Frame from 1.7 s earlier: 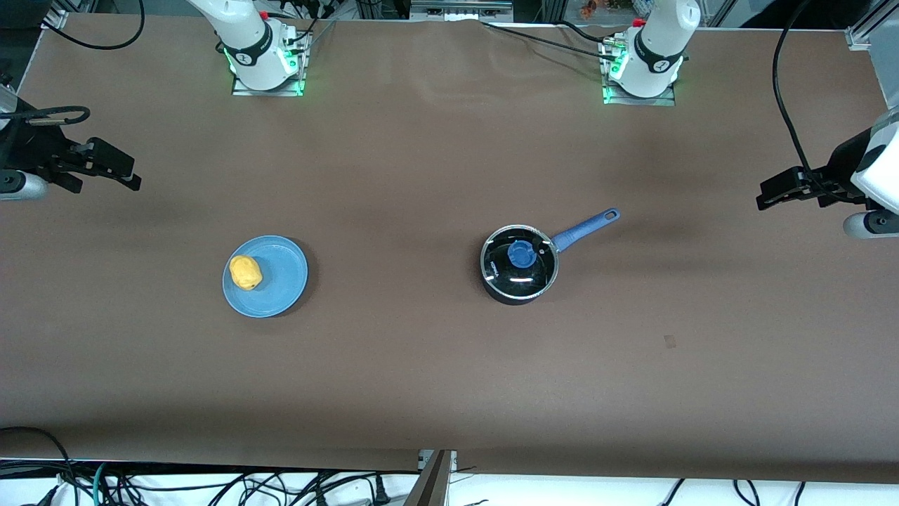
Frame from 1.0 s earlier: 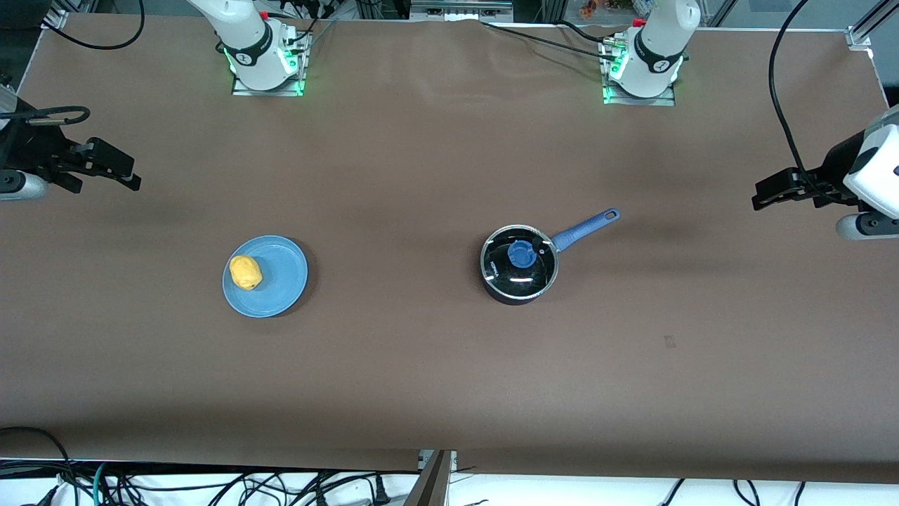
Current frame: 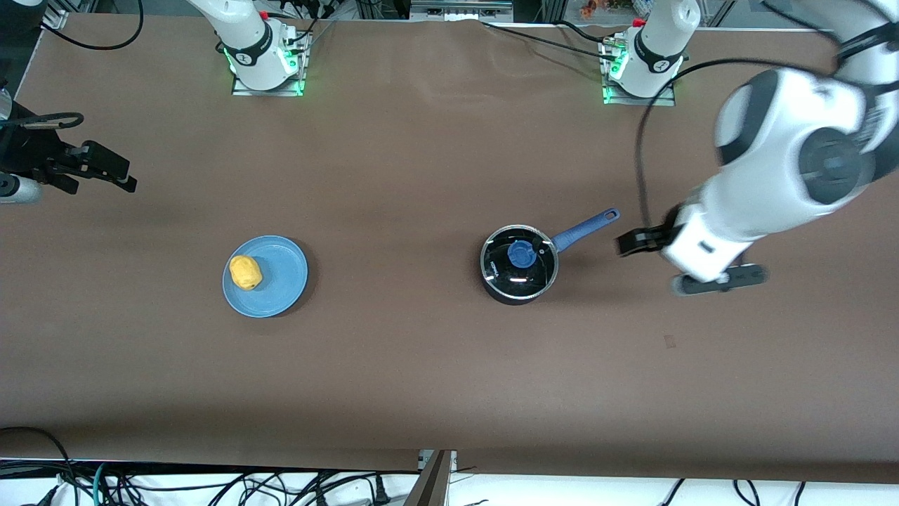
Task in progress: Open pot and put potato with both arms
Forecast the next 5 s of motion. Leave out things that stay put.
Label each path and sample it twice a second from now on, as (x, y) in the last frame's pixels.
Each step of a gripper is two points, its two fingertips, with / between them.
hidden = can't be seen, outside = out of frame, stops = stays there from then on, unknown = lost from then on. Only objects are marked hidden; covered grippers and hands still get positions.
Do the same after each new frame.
glass pot lid with blue knob: (518, 261) (518, 261) (518, 261) (518, 261) (518, 261) (518, 261) (518, 261) (518, 261) (526, 265) (606, 290) (689, 302)
robot's left gripper: (623, 251)/(671, 244) (530, 272)/(573, 265) (501, 258)/(543, 256) (496, 253)/(536, 253) (502, 250)/(542, 250) (503, 252)/(541, 250) (504, 254)/(539, 251) (507, 256)/(533, 252) (510, 257)/(537, 252) (582, 282)/(613, 284) (714, 290)/(743, 299)

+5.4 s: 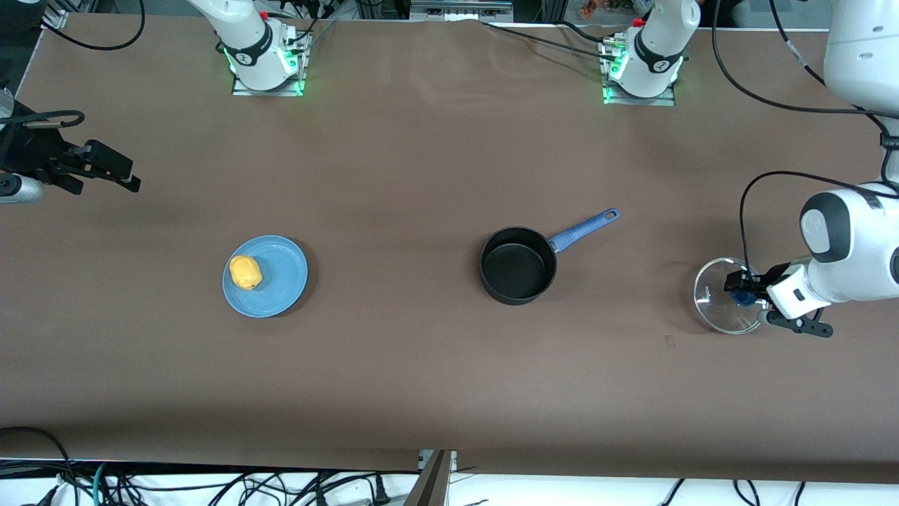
yellow potato: (246, 273) (246, 273) (246, 273) (246, 273) (246, 273) (246, 273) (247, 272) (251, 272) (272, 270) (364, 254) (456, 238)
robot's left gripper: (729, 288)/(754, 294) (731, 294)/(759, 301) (753, 283)/(794, 295) (777, 219)/(828, 225) (771, 183)/(829, 184) (767, 191)/(824, 191) (760, 198)/(816, 198) (754, 199)/(810, 200) (755, 208)/(811, 210) stops
robot's right gripper: (83, 189)/(135, 187) (83, 189)/(135, 187) (82, 189)/(135, 187) (108, 197)/(158, 195) (201, 263)/(242, 255) (228, 274)/(265, 260) (225, 279)/(262, 264) (233, 279)/(256, 269) (251, 275)/(276, 270) (369, 242)/(394, 242) (474, 225)/(498, 229)

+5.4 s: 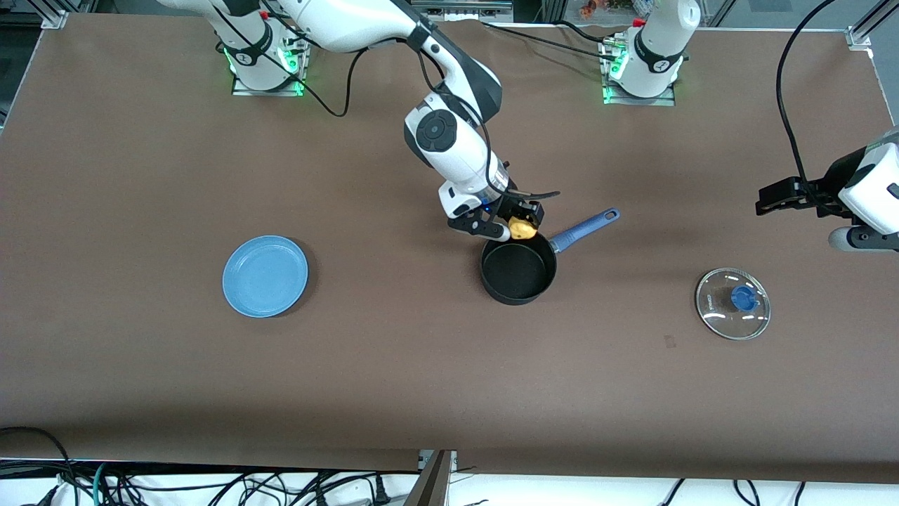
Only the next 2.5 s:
yellow potato: (521, 226) (524, 259) stops
robot's right gripper: (513, 222)/(536, 227) (508, 240)/(536, 247) (455, 275)/(492, 283) (332, 249)/(377, 257) (210, 197)/(260, 198) (134, 147)/(187, 145)

